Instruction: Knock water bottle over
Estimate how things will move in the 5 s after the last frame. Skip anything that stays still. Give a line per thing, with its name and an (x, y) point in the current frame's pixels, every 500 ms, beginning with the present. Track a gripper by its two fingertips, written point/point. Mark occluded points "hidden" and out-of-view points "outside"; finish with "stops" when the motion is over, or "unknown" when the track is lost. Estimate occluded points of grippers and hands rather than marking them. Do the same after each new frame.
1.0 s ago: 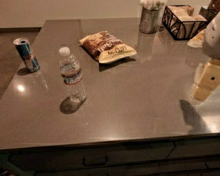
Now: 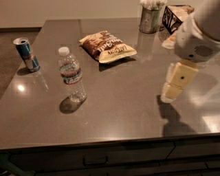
clear plastic water bottle: (72, 76) (72, 76) (72, 76) (72, 76) (72, 76) (71, 76) (69, 75) (81, 65) (99, 62) (107, 67) (106, 71)
robot gripper: (165, 101)/(163, 45) (132, 97)/(136, 46) (102, 95)/(111, 48) (80, 97)/(92, 51) (62, 97)/(78, 53) (53, 91)/(69, 57) (59, 78)/(65, 66) (69, 69)/(75, 57) (88, 67)/(91, 55) (98, 74)/(100, 61) (97, 79)/(98, 65)

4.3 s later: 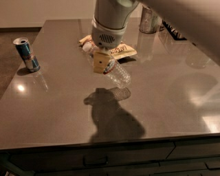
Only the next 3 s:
clear plastic water bottle: (108, 66) (107, 70) (105, 73) (102, 76) (98, 76) (99, 78) (100, 80)
robot gripper: (98, 72)/(101, 59) (97, 77)/(99, 64) (96, 82)/(97, 68) (93, 86)/(94, 71) (88, 86)/(90, 71) (90, 88)/(91, 73) (90, 92)/(91, 76)

